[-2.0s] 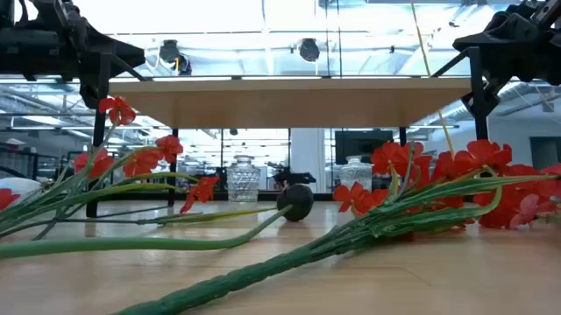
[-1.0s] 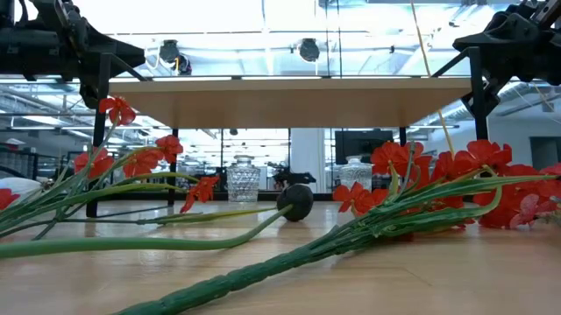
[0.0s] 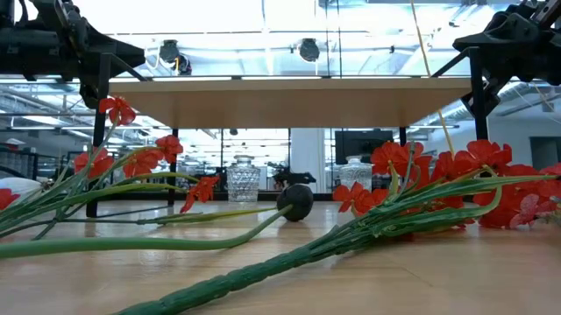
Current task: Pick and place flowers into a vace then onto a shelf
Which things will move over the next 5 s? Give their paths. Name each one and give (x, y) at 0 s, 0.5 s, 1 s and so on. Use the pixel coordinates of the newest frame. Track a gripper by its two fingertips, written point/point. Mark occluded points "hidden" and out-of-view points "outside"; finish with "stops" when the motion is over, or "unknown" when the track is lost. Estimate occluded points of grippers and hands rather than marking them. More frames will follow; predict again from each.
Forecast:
pink flower bunch: (542, 210) (542, 210) (542, 210) (542, 210) (542, 210) (542, 210) (542, 210) (542, 210) (542, 210) (540, 210) (540, 199)
robot's right gripper: (460, 53)/(460, 54) (459, 49)/(459, 50) outside outside outside outside outside (526, 287)/outside (502, 285)/outside outside outside

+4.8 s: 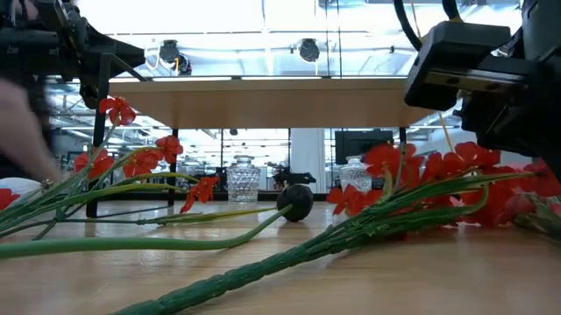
pink flower bunch: (536, 210) (545, 182) (522, 109) (488, 66) (454, 22) (413, 13) (370, 13) (354, 49) (349, 69) (352, 78) (357, 86)
robot's right gripper: outside outside outside (539, 88)/(539, 88) (463, 46)/(463, 46) (431, 14)/(431, 14) (371, 23)/(371, 23) (352, 82)/(352, 82) (351, 104)/(351, 104) (353, 110)/(353, 110) (358, 128)/(358, 128)

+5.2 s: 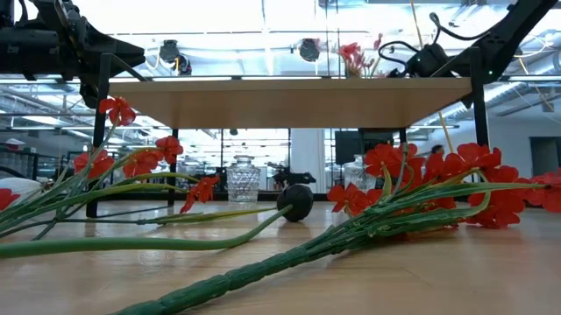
pink flower bunch: (359, 89) (354, 99) (348, 108) (343, 116) stops
robot's right gripper: (360, 134)/(360, 134) (360, 139)/(360, 140) (357, 142)/(360, 143) (364, 123)/(369, 123) (394, 47)/(397, 61) (387, 18)/(386, 36) (381, 15)/(384, 37) outside outside outside outside

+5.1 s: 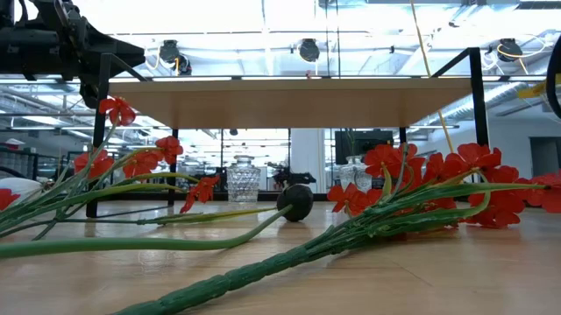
pink tulip with green leaves: hidden hidden hidden (545, 94) (497, 76) (435, 53) (385, 37) (353, 67) (352, 75) (355, 90) (358, 107)
robot's right gripper: outside outside outside outside (496, 83)/(496, 83) (442, 48)/(442, 48) (396, 13)/(396, 13) (356, 59)/(356, 59) (357, 56)/(357, 56) (362, 74)/(362, 74) (365, 91)/(365, 91)

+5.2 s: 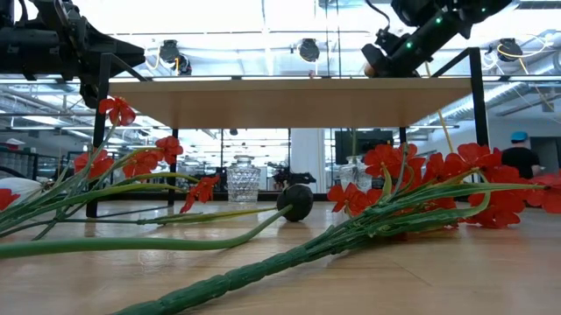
pink tulip with green leaves: (359, 114) (364, 122) (369, 131) (373, 137) stops
robot's right gripper: (366, 100)/(366, 100) (367, 115)/(367, 115) (363, 112)/(363, 112) (376, 109)/(383, 114) (368, 87)/(376, 104) (365, 18)/(365, 40) outside outside outside/(397, 45) (359, 97)/(415, 137) (396, 177)/(441, 197)

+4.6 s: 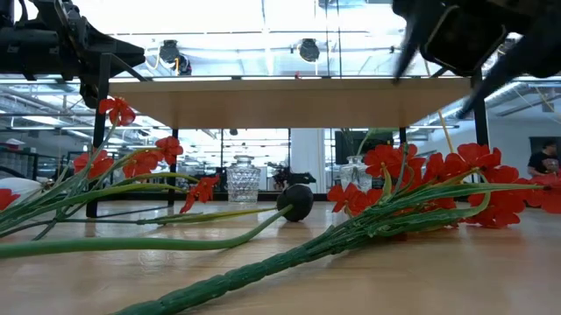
red flower bunch with thick stem: (395, 211) (395, 211) (368, 226) (369, 135) (371, 70) (375, 44) (379, 18) (368, 38) (353, 68) (350, 86) (352, 102)
robot's right gripper: (388, 122)/(442, 153) (395, 181)/(440, 200) (341, 253)/(386, 278) (366, 265)/(367, 265) (359, 24)/(360, 25) outside outside (359, 47)/(359, 47) (354, 71)/(354, 71) (356, 82)/(356, 82) (357, 97)/(357, 97)

